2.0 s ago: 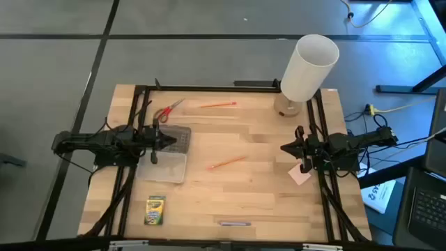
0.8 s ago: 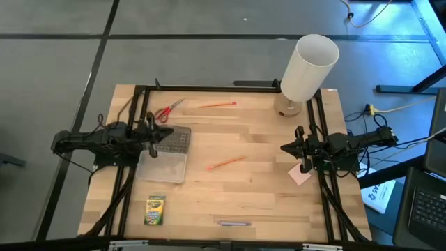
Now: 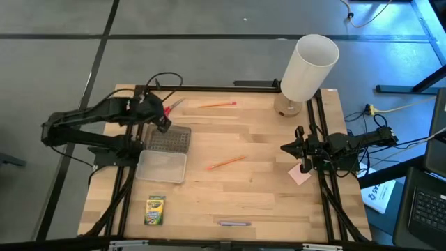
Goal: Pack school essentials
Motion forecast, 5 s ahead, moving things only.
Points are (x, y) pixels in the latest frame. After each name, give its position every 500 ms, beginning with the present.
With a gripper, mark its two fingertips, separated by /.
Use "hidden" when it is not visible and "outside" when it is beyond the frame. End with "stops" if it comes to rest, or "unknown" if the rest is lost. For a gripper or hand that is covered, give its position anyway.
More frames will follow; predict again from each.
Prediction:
red-handled scissors: (167, 112) (167, 112) (167, 112) (167, 112) (167, 112) (167, 112) (167, 112) (167, 112) (167, 112) (167, 119) (168, 127)
robot's left gripper: (161, 112)/(161, 112) (160, 110)/(160, 110) (156, 109)/(159, 110) (161, 114)/(165, 115) (165, 117)/(168, 118) (164, 118)/(167, 119) (164, 119)/(167, 119) (164, 120)/(167, 121) (165, 120)/(165, 120) (166, 117)/(166, 117) (171, 119)/(171, 119)

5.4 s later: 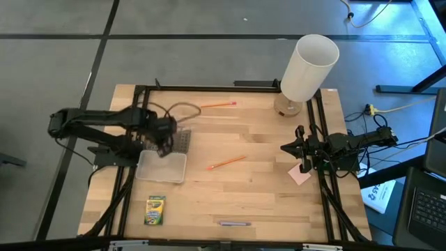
red-handled scissors: (168, 132) (167, 155) (165, 159) (164, 163) (166, 160) stops
clear pencil box with grey lid: (164, 153) (164, 153) (164, 153) (165, 153) (169, 151) (172, 150) stops
robot's left gripper: (165, 142)/(165, 142) (153, 170)/(153, 170) (144, 174)/(144, 174) (152, 171)/(152, 171) (159, 169)/(159, 170) (161, 165)/(163, 167) (162, 164)/(165, 167) (172, 164)/(174, 168) (170, 169)/(172, 173) (169, 172)/(171, 176) (168, 174)/(169, 178)
robot's right gripper: (281, 148)/(281, 147) (281, 148)/(281, 147) (281, 148)/(281, 147) (281, 148)/(281, 147) (281, 148)/(281, 147) (281, 148)/(281, 147) (282, 144)/(282, 144) (277, 144)/(277, 144) (262, 159)/(262, 159) (238, 167)/(237, 161) (220, 178)/(217, 170)

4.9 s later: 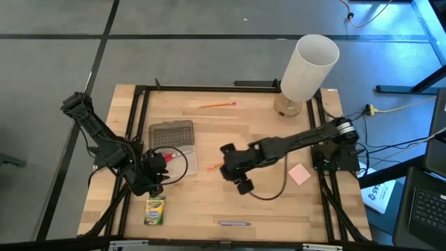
orange pencil: (227, 162) hidden hidden hidden hidden (226, 162) hidden (180, 155) (178, 156) stops
robot's right gripper: (225, 178)/(222, 169) (210, 174)/(207, 166) (209, 172)/(207, 165) (211, 172)/(209, 164) (211, 170)/(211, 167) (211, 168)/(211, 167) (202, 160)/(202, 159) (182, 154)/(181, 153) (166, 155)/(165, 154) (160, 161)/(160, 160) (160, 166)/(160, 164)

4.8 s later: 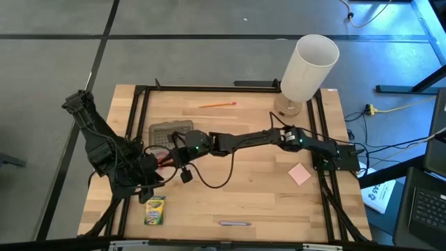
red-handled scissors: (168, 158) (173, 158) (178, 158) (185, 158) (192, 158) stops
clear pencil box with grey lid: (173, 149) (178, 148) (182, 148) (189, 147) (196, 146) stops
orange pencil: (174, 158) (179, 156) (184, 154) (190, 152) (197, 151) stops
robot's left gripper: (164, 181)/(164, 185) (164, 181)/(164, 185) (164, 180)/(164, 185) (165, 179)/(165, 184) (165, 179)/(165, 183) (165, 179)/(165, 183) (164, 178)/(165, 182) (160, 190)/(162, 194) (151, 209)/(154, 212) (149, 212)/(152, 214) (151, 205)/(155, 207)
robot's right gripper: (159, 165)/(158, 164) (160, 163)/(160, 162) (164, 162)/(164, 160) (175, 160)/(175, 159) (180, 157)/(179, 155) (182, 158)/(181, 154) (191, 151)/(191, 147) (212, 161)/(211, 157) (211, 193)/(207, 189) (206, 201)/(202, 197) (205, 201)/(200, 197)

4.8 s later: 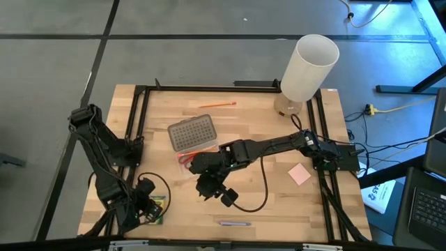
yellow and green crayon box: (155, 210) (155, 210) (155, 210) (155, 210) (156, 210) (158, 210) (159, 209) (160, 209) (163, 204) (165, 199) (168, 194)
robot's left gripper: (151, 206)/(155, 209) (151, 204)/(159, 207) (143, 208)/(161, 212) (144, 211)/(162, 215) (148, 212)/(165, 216) (151, 209)/(166, 213) (153, 208)/(165, 212) (154, 207)/(166, 212) (158, 203)/(169, 210) (160, 194)/(170, 204) (159, 191)/(169, 202)

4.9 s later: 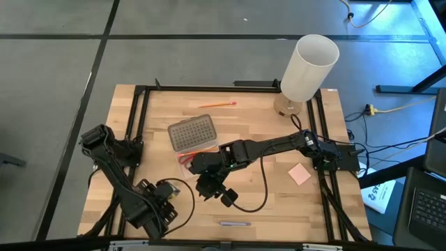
yellow and green crayon box: (167, 196) (176, 184) (189, 171) (196, 163) stops
robot's left gripper: (159, 192)/(169, 203) (169, 180)/(177, 192) (187, 159)/(192, 172) (191, 151)/(195, 164) (191, 153)/(194, 165) (193, 153)/(196, 166) (191, 153)/(195, 169) (189, 152)/(193, 169) (185, 155)/(190, 173) (176, 149)/(183, 167) (171, 140)/(179, 158)
robot's right gripper: (205, 201)/(200, 197) (217, 182)/(214, 177) (233, 158)/(231, 152) (238, 154)/(237, 148) (237, 154)/(235, 148) (226, 154)/(224, 148) (218, 153)/(217, 147) (217, 153)/(216, 147) (217, 153)/(216, 147) (230, 120)/(230, 116) (241, 108)/(242, 103)

